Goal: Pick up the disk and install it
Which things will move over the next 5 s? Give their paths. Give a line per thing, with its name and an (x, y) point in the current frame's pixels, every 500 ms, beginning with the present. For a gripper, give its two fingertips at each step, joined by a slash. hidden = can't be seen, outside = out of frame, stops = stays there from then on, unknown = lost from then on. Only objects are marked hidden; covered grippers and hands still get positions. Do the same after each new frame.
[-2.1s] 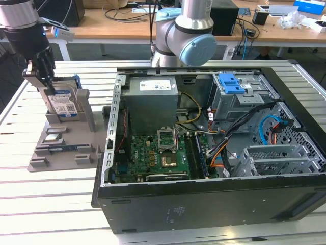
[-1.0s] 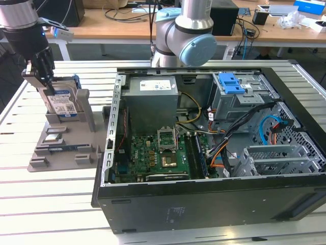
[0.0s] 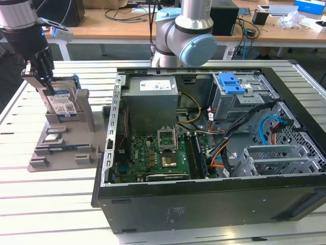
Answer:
hard drive in blue caddy: (59, 97) (58, 97) (58, 95) (56, 91) (55, 88) (54, 84) (52, 81) (51, 77) (50, 74) (49, 70) (48, 67)
gripper: (52, 89)/(50, 95) (52, 89)/(49, 95) (50, 85)/(48, 92) (48, 81)/(46, 87) (47, 77)/(44, 83) (46, 74)/(43, 80) (44, 71)/(41, 77) (42, 66)/(39, 72) (41, 63)/(38, 69) (39, 59)/(36, 65) (38, 56)/(34, 61)

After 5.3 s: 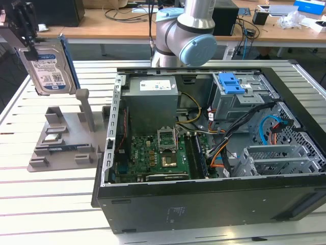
hard drive in blue caddy: (47, 65) (46, 62) (44, 57) (42, 53) (41, 48) (39, 44) (37, 38) (35, 32) (33, 27) (31, 21) (29, 16)
gripper: (37, 54)/(34, 60) (35, 50)/(32, 55) (33, 45)/(30, 51) (31, 41)/(27, 46) (30, 37)/(26, 42) (27, 31)/(23, 36) (24, 24)/(20, 29) (22, 19)/(17, 24) (19, 11)/(14, 16) (17, 6)/(11, 10) outside/(9, 4)

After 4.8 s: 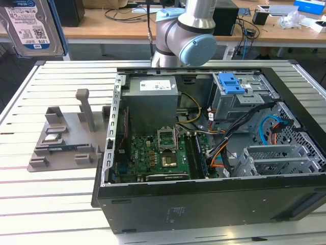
hard drive in blue caddy: (30, 17) (28, 13) (28, 11) (32, 11) (37, 11) (47, 11) (57, 11) (71, 11) (86, 11) (102, 11) (113, 11)
gripper: (15, 2)/(10, 7) outside/(7, 0) outside outside outside outside outside/(44, 0) outside/(58, 0) outside/(73, 1) outside/(91, 1) outside/(102, 1)

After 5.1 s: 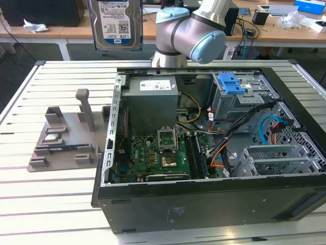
hard drive in blue caddy: (115, 11) (126, 11) (136, 11) (145, 11) (154, 11) (163, 11) (171, 11) (181, 11) (192, 11) (198, 12) (202, 13)
gripper: outside/(107, 1) outside/(117, 1) outside/(128, 2) outside/(137, 2) outside/(147, 2) outside/(156, 2) outside/(164, 3) outside/(174, 3) outside/(185, 3) outside/(195, 3) (194, 1)/(197, 6)

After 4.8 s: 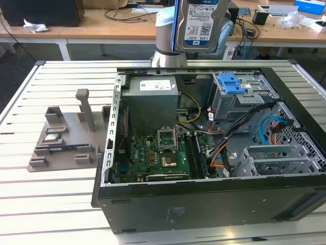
hard drive in blue caddy: (202, 12) (202, 13) (203, 14) (203, 15) (204, 16) (204, 18) (205, 19) (206, 21) (207, 22) (207, 24) (208, 26)
gripper: outside/(196, 4) (195, 2)/(198, 7) (195, 1)/(198, 7) (195, 2)/(198, 7) (196, 3)/(199, 9) (196, 5)/(199, 10) (197, 6)/(200, 12) (197, 7)/(201, 14) (198, 8)/(201, 15) (198, 9)/(201, 16) (198, 11)/(202, 18)

